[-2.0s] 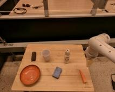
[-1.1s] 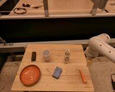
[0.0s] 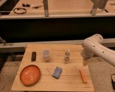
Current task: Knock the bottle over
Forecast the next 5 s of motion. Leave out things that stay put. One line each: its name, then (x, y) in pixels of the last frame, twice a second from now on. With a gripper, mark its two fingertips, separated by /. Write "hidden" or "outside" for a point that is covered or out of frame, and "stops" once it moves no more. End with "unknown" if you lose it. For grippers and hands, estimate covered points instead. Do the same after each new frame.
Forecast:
robot's right gripper: (85, 66)/(82, 55) (83, 66)/(80, 56) (82, 66)/(79, 56) (80, 65)/(77, 57) (78, 63)/(76, 59) (74, 61)/(74, 59) (71, 60)/(71, 58) (71, 58)/(70, 57) (70, 58)/(69, 56) (69, 58)/(69, 56) (69, 57)/(68, 56)

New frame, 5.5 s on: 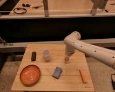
robot's right gripper: (69, 57)/(68, 56) (68, 58)/(68, 56) (68, 58)/(68, 56) (68, 58)/(67, 57) (68, 58)/(67, 57) (68, 58)/(67, 57) (67, 58)/(67, 57) (67, 58)/(66, 57) stops

